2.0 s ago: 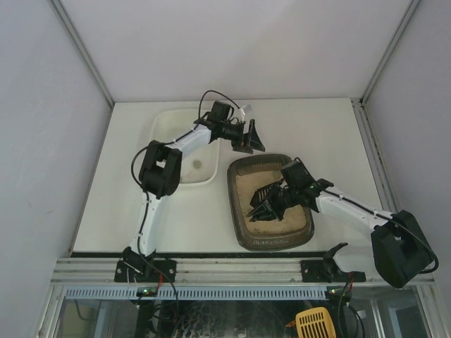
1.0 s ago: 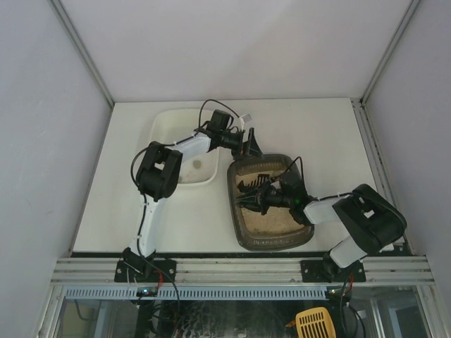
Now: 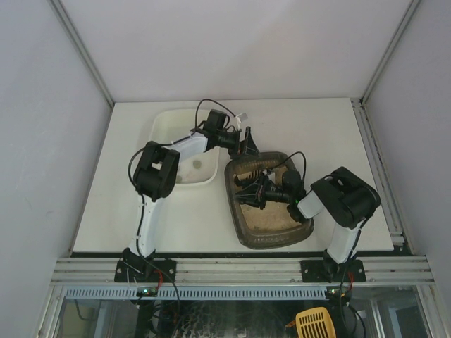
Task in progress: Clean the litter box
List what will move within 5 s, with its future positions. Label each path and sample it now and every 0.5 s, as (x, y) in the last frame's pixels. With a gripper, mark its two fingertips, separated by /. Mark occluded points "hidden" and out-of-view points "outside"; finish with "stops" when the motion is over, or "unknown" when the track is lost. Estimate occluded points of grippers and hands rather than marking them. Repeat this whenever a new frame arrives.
brown litter box: (269, 200) (271, 203) (273, 206) stops
black slotted scoop: (248, 185) (251, 189) (253, 193) (259, 199) (266, 203) (260, 196) (251, 192) (254, 192) (256, 193) (265, 197) (262, 198)
robot's left gripper: (252, 160)/(262, 157) (251, 160)/(262, 157) (252, 166)/(261, 163) (250, 169)/(257, 168) stops
robot's right gripper: (234, 196)/(234, 197) (235, 197)/(235, 198) (243, 210)/(243, 212) (252, 228)/(253, 229) (258, 228)/(259, 229) (247, 218)/(248, 219) (238, 210)/(238, 212) (239, 205)/(239, 206) (241, 208)/(241, 209) (257, 220)/(258, 221) (252, 218)/(253, 219)

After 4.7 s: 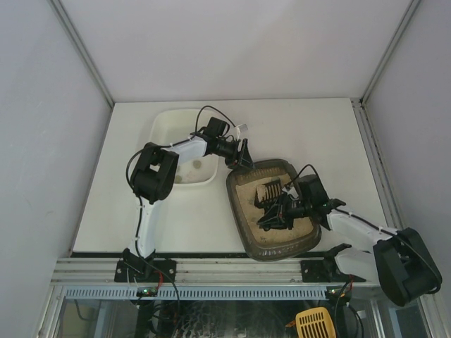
black slotted scoop: (268, 201) (257, 195) (255, 195) (257, 195) (263, 197) (270, 198) (275, 199) (281, 198) stops
grey-green litter clump: hidden hidden hidden (251, 179) (256, 184) (262, 182) (266, 180) (273, 180) (278, 179) (282, 187) (276, 192)
robot's left gripper: (249, 171)/(256, 170) (249, 171)/(256, 170) (247, 170)/(254, 168) (248, 171)/(255, 169) (248, 171)/(255, 170) (248, 171)/(255, 170) (242, 166)/(252, 165) (230, 155)/(241, 156) stops
robot's right gripper: (258, 223)/(259, 225) (248, 215)/(248, 216) (240, 213)/(241, 214) (246, 213)/(246, 214) (253, 218)/(253, 219) (262, 223)/(262, 224) (266, 231)/(267, 231) (270, 231)/(271, 231) (273, 226)/(273, 226) (272, 224)/(273, 224) (271, 227)/(272, 228)

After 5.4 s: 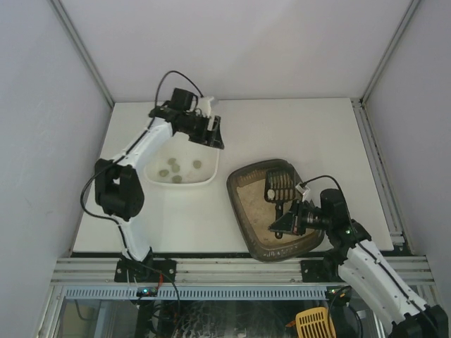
black slotted scoop: (280, 198) (234, 154) (196, 140) (211, 148) (279, 189) (274, 191) (266, 192) (263, 190) (262, 188) (260, 185) (258, 186)
grey-green litter clump: (271, 194) (237, 161) hidden (170, 154) hidden hidden hidden hidden hidden hidden hidden
robot's left gripper: (209, 143)/(222, 146) (130, 104)/(154, 99) (117, 131)/(138, 120) (146, 115)/(166, 111) (242, 137)/(256, 142) (256, 164)/(265, 167) (258, 165)/(264, 171) (266, 162)/(272, 169) (266, 163)/(271, 170) (264, 163)/(270, 171) (260, 160)/(266, 168)
robot's right gripper: (269, 228)/(270, 228) (229, 179)/(230, 179) (212, 173)/(213, 172) (233, 163)/(235, 162) (272, 216)/(274, 217) (267, 222)/(269, 223) (251, 213)/(252, 215) (240, 212)/(241, 214) (248, 203)/(248, 205) (244, 191)/(244, 192) (240, 191)/(240, 193)

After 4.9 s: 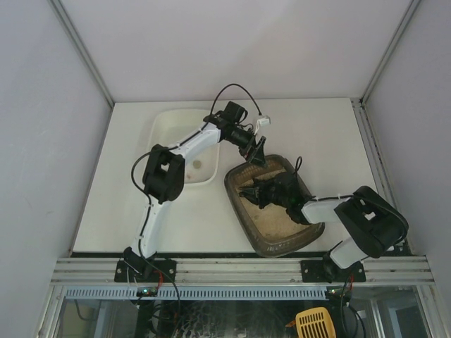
black slotted scoop: (257, 185) (264, 194) (272, 202) (275, 199) (278, 201) (283, 199) (289, 197) (282, 207) stops
grey-green litter clump: hidden hidden hidden hidden (274, 189) (279, 195) (285, 194) (278, 205) (281, 204) (282, 201) (277, 195)
robot's left gripper: (261, 160)/(267, 169) (259, 160)/(266, 169) (259, 159)/(266, 169) (259, 161)/(266, 170) (256, 164)/(264, 175) (252, 166)/(261, 176) (240, 176)/(251, 184) (236, 180)/(248, 188) (235, 173)/(247, 181) (232, 171)/(245, 178) (230, 160)/(243, 168)
robot's right gripper: (240, 190)/(240, 191) (247, 209)/(247, 210) (258, 224)/(259, 225) (263, 226)/(264, 227) (267, 233)/(268, 233) (270, 232)/(271, 232) (274, 227)/(274, 227) (273, 237)/(274, 238) (275, 240)/(275, 240) (274, 237)/(274, 238) (274, 234)/(274, 234)

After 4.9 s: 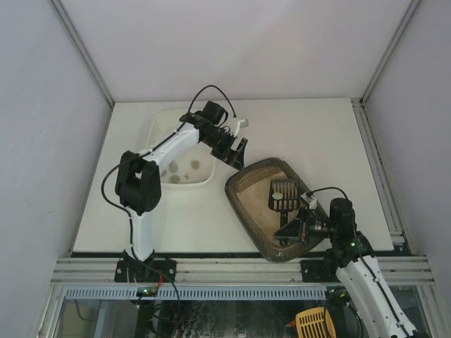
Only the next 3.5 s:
black slotted scoop: (284, 206) (281, 195) (274, 175) (213, 146) (187, 144) (257, 151) (268, 195) (273, 206)
grey-green litter clump: (278, 196) (273, 187) (267, 171) (208, 148) hidden (172, 131) (164, 134) (164, 133)
robot's left gripper: (230, 162)/(243, 170) (227, 146)/(241, 155) (185, 128)/(204, 133) (127, 130)/(150, 126) (109, 144)/(133, 136) (117, 146)/(138, 137) (123, 148)/(142, 135) (127, 147)/(146, 135)
robot's right gripper: (274, 235)/(274, 235) (272, 230)/(272, 231) (271, 209)/(272, 209) (209, 178)/(210, 178) (202, 171)/(203, 170) (262, 180)/(264, 180) (273, 224)/(275, 224) (274, 231)/(298, 230)

